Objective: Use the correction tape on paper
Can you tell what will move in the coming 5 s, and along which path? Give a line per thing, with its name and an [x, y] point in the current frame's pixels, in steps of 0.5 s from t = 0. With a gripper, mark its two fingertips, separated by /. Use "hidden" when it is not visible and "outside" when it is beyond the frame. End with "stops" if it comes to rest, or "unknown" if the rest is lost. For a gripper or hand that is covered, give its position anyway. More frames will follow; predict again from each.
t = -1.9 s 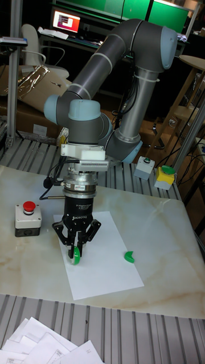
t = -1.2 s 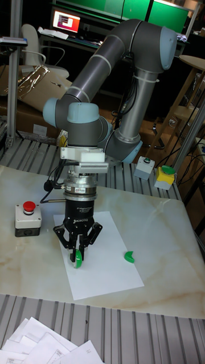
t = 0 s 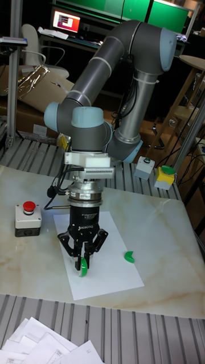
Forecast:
green and clear correction tape dispenser: [81, 267] [79, 264] [77, 262] [72, 257] [64, 251] [56, 244] [54, 241] [52, 238] [50, 234] [48, 232] [47, 231]
black two-finger gripper: [78, 270]/[87, 268] [76, 267]/[85, 265] [74, 264]/[82, 263] [69, 260]/[77, 258] [62, 254]/[70, 252] [54, 248]/[62, 245] [52, 244]/[60, 242] [50, 241]/[58, 239] [48, 238]/[56, 236] [46, 236]/[54, 234] [44, 235]/[52, 233]

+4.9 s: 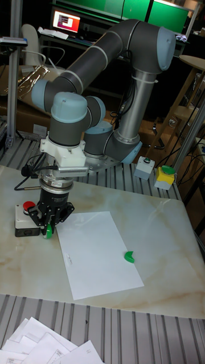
black two-finger gripper: [44, 234]/[52, 233] [44, 236]/[52, 234] [44, 236]/[52, 235] [45, 236]/[54, 234] [46, 235]/[56, 233] [47, 235]/[57, 232] [47, 234]/[55, 232] [47, 233]/[55, 231] stops

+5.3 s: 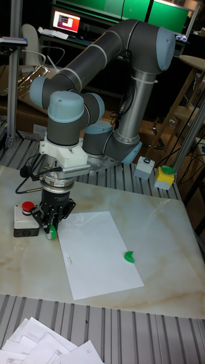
black two-finger gripper: [48, 233]/[56, 230] [47, 234]/[56, 231] [47, 234]/[55, 231] [46, 235]/[55, 232] [46, 234]/[54, 231] [45, 234]/[54, 231] [45, 234]/[54, 231] [45, 234]/[54, 231] [45, 234]/[54, 231] [45, 234]/[54, 231] [44, 231]/[53, 229]

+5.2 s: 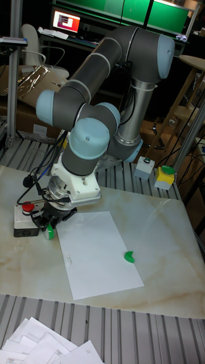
green and clear correction tape dispenser: [49, 232] [49, 232] [49, 232] [49, 232] [49, 232] [49, 232] [49, 232] [49, 232] [49, 232] [50, 232] [55, 230]
black two-finger gripper: [43, 231]/[53, 228] [43, 231]/[53, 228] [43, 232]/[53, 229] [44, 233]/[54, 230] [44, 234]/[54, 231] [44, 235]/[54, 231] [44, 235]/[54, 231] [44, 235]/[54, 231] [44, 235]/[54, 231] [46, 235]/[55, 231] [51, 232]/[60, 229]

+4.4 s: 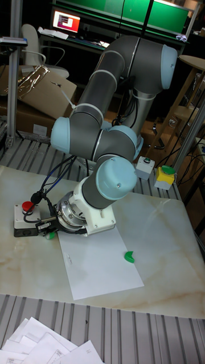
green and clear correction tape dispenser: [49, 233] [54, 230] [59, 228] [66, 232] [75, 237] [80, 242] [77, 249] [76, 252] [76, 253] stops
black two-finger gripper: [45, 235]/[53, 232] [50, 233]/[59, 229] [56, 230]/[64, 227] [62, 234]/[70, 231] [71, 242]/[79, 239] [76, 248]/[84, 245] [73, 254]/[81, 252] [72, 258]/[80, 255] [72, 258]/[80, 256] stops

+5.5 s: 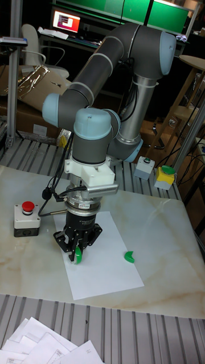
green and clear correction tape dispenser: [76, 255] [77, 258] [78, 261] [79, 263] [78, 262] [76, 261] [76, 253] [78, 249] [83, 250] [84, 249] [82, 245]
white paper sheet: [95, 253] [95, 253] [95, 253] [95, 253] [94, 253] [92, 252] [92, 248] [94, 246] [100, 246] [102, 246] [102, 246]
green plastic cap: [129, 257] [129, 257] [129, 257] [129, 257] [127, 258] [124, 259] [123, 259] [125, 258] [131, 257] [134, 256] [134, 256]
black two-finger gripper: [72, 261]/[80, 258] [73, 263]/[81, 261] [74, 266]/[82, 263] [75, 269]/[84, 266] [74, 268]/[82, 265] [72, 266]/[80, 264] [72, 258]/[80, 256] [74, 254]/[82, 252] [79, 255]/[87, 252] [80, 253]/[88, 251] [78, 250]/[86, 248]

